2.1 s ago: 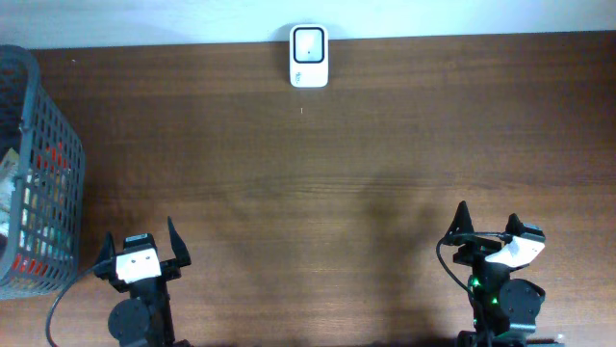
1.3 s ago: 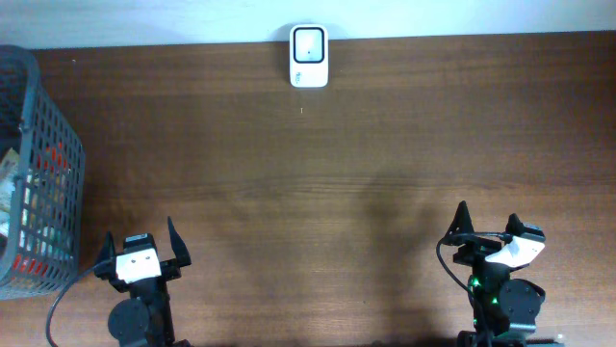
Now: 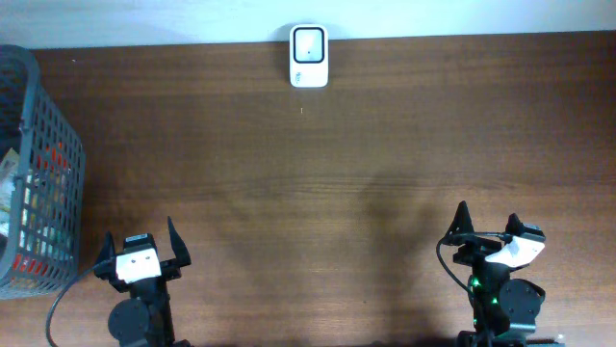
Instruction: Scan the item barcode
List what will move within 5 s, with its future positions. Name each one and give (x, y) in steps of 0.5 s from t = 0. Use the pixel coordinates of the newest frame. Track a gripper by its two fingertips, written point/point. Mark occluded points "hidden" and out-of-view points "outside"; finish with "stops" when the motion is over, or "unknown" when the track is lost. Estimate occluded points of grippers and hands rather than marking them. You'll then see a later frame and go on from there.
robot's left gripper: (111, 232)/(166, 220) (111, 232)/(166, 220) (111, 232)/(166, 220) (111, 232)/(166, 220) (111, 232)/(166, 220) (111, 232)/(166, 219) (121, 230)/(175, 221) (112, 171)/(169, 170) (103, 131)/(159, 130) (52, 106)/(118, 97) (9, 81)/(82, 68)

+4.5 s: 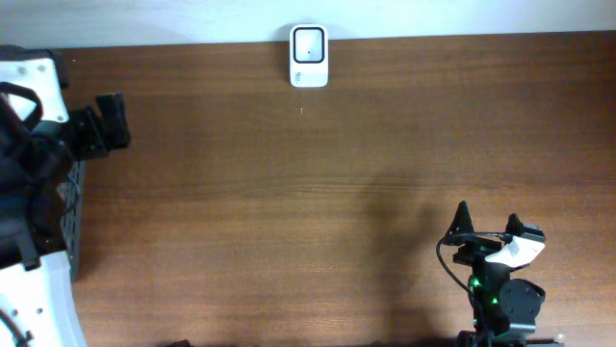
pale yellow snack bag: hidden hidden hidden (10, 188) (10, 188) hidden hidden (193, 109) (252, 172) (271, 192) (276, 197)
robot's left gripper: (52, 106)/(118, 97) (9, 81)/(82, 68) outside/(24, 91) outside outside/(25, 167) (32, 183)/(32, 183) outside (137, 71)/(137, 71) (266, 166)/(266, 166) (281, 190)/(300, 195) (246, 102)/(295, 112)

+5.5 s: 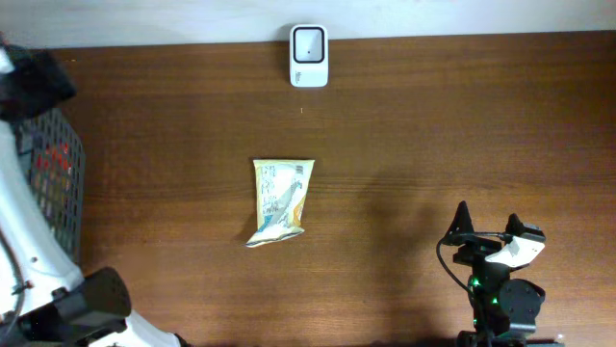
white tube with gold cap: hidden hidden (24, 228) (36, 223) (34, 196) stops
spaghetti pack with orange ends: (43, 209) (43, 209) (45, 209) (52, 209) stops
robot's left gripper: (13, 112)/(69, 81) outside outside/(13, 158) outside/(37, 144) outside/(27, 146) outside/(23, 155) outside/(30, 164) outside/(38, 169) stops

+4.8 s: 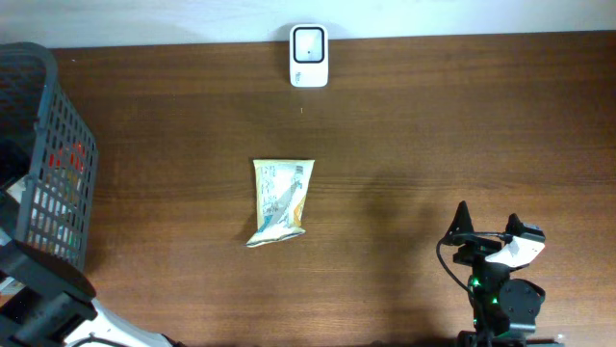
white tube with gold cap: (35, 198) (35, 198) (35, 198) (35, 198) (37, 200) (35, 197) (33, 194) (34, 197) (36, 200) (13, 180) (130, 116)
robot's left gripper: outside/(33, 169) outside/(34, 168) outside/(34, 168) outside/(34, 168) (11, 201)/(40, 177) (11, 202)/(41, 177) outside/(25, 158) outside/(31, 174) (22, 201)/(35, 189) outside (127, 102)/(128, 102)

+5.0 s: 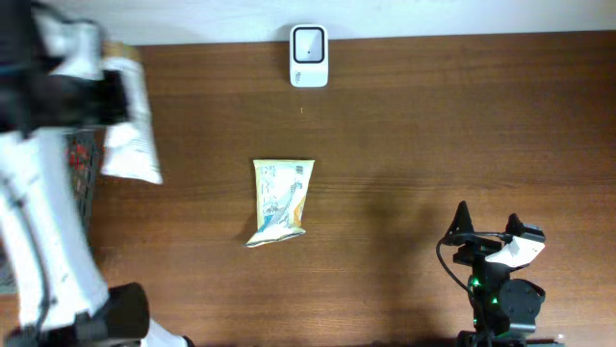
white tube with gold cap: (130, 116) (241, 197) stops
spaghetti pack with orange ends: (57, 209) (57, 209) (57, 209) (57, 209) (57, 209) (57, 209) (57, 209) (64, 208) (65, 207) (63, 204) (40, 183)
robot's left gripper: (127, 102)/(128, 102) (245, 185)/(245, 185) (226, 193)/(264, 196) (129, 89)/(185, 84) outside/(57, 108) outside/(45, 101) outside/(32, 88) (17, 176)/(61, 152) (45, 185)/(79, 171) (72, 184)/(72, 183) (40, 160)/(43, 159)

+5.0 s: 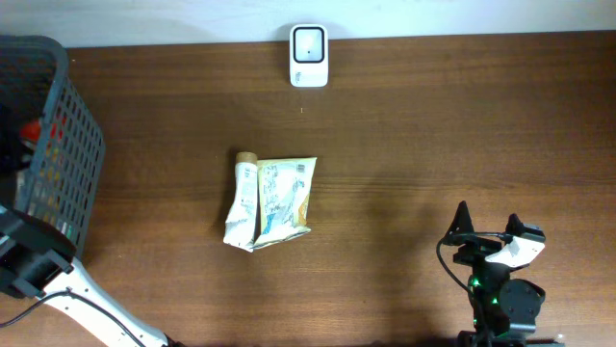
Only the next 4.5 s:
pale yellow snack bag: (284, 201) (284, 201) (284, 201) (284, 201) (286, 201) (299, 199) stops
white tube with gold cap: (244, 200) (244, 200) (244, 200) (244, 200) (241, 201) (230, 204) stops
spaghetti pack with orange ends: (40, 183) (21, 152) (43, 118) (138, 120) (214, 154) (251, 199) (259, 208) stops
robot's left gripper: (40, 160)/(43, 159) (6, 121)/(9, 119) outside/(3, 75) (146, 71)/(151, 72) (230, 126)/(233, 126) (224, 135)/(268, 135) (201, 76)/(252, 79) (201, 70)/(253, 73) (201, 67)/(253, 70) (114, 40)/(175, 31)

